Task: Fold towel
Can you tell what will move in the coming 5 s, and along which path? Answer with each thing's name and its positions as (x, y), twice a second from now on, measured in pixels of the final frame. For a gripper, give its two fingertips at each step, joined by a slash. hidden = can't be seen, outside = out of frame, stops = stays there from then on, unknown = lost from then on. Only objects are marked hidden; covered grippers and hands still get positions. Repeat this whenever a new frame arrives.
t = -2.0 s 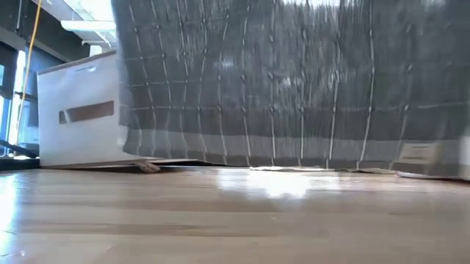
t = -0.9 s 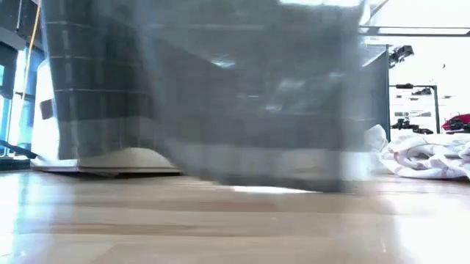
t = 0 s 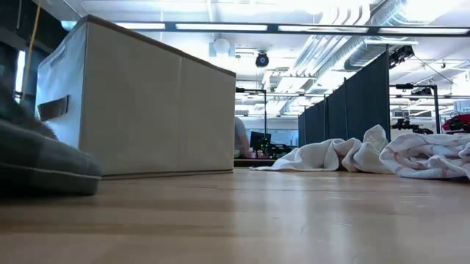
gray checked towel: (33, 150) (43, 95) (51, 93) (60, 92) (63, 92) (44, 99) stops
beige fabric storage box: (138, 104) (138, 104) (138, 104) (138, 104) (145, 104) (163, 109) (155, 103) (151, 100) (158, 107) (166, 116) (154, 118)
right gripper: outside outside outside (195, 41)/(192, 38) (191, 78)/(189, 75) (213, 92)/(210, 89) (204, 81)/(201, 77) (202, 74)/(199, 70) (208, 79)/(205, 76) (215, 86)/(213, 82) (230, 78)/(228, 74)

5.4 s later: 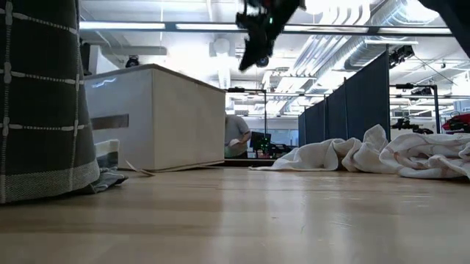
gray checked towel: (44, 99) (44, 99) (44, 99) (46, 99) (73, 95) (205, 109) (274, 134) (257, 147) (249, 150) (245, 153) (242, 143)
beige fabric storage box: (144, 119) (142, 120) (131, 121) stops
left gripper: outside outside outside outside outside outside outside outside (164, 39)/(161, 45) (146, 41)/(142, 46) outside
right gripper: (242, 71)/(239, 68) (219, 96)/(217, 93) (206, 95)/(204, 92) (240, 60)/(237, 55) outside outside outside outside outside outside outside

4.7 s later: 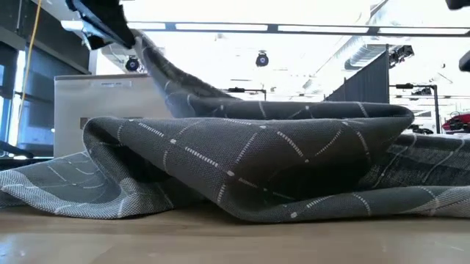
gray checked towel: (242, 154) (241, 136) (240, 117) (239, 100) (240, 88) (242, 76) (251, 97) (239, 120) (220, 92) (215, 78) (220, 77)

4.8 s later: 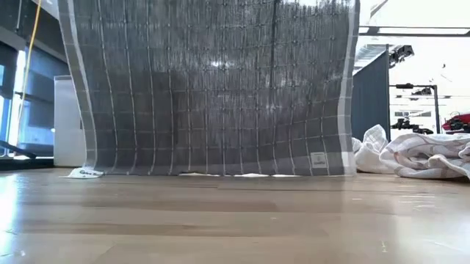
gray checked towel: (213, 73) (229, 92) (235, 117) (244, 138) (256, 145) (252, 140) (250, 132) (305, 117) (254, 120) (302, 125) (358, 133)

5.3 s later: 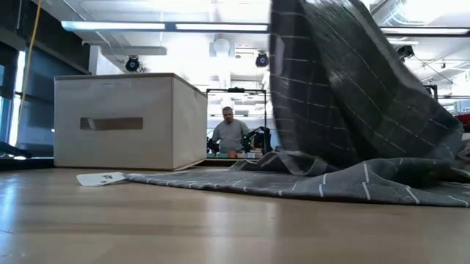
gray checked towel: (349, 128) (341, 134) (350, 141) (350, 151) (334, 158) (334, 158) (327, 156) (293, 139) (264, 130) (259, 124) (218, 114)
left gripper: outside (161, 21)/(157, 28) (200, 33)/(197, 39) (249, 80)/(244, 87) (262, 124)/(256, 135) (262, 144)/(258, 150) (270, 145)/(265, 150) outside outside outside outside

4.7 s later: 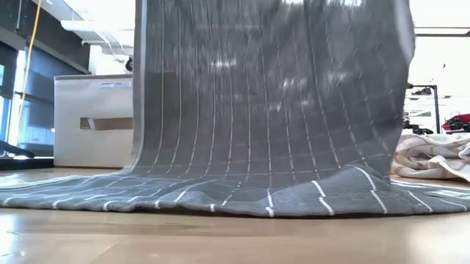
gray checked towel: (263, 121) (187, 110) (235, 121) (235, 127) (234, 132) (228, 130) (234, 133) (248, 141) (246, 143) stops

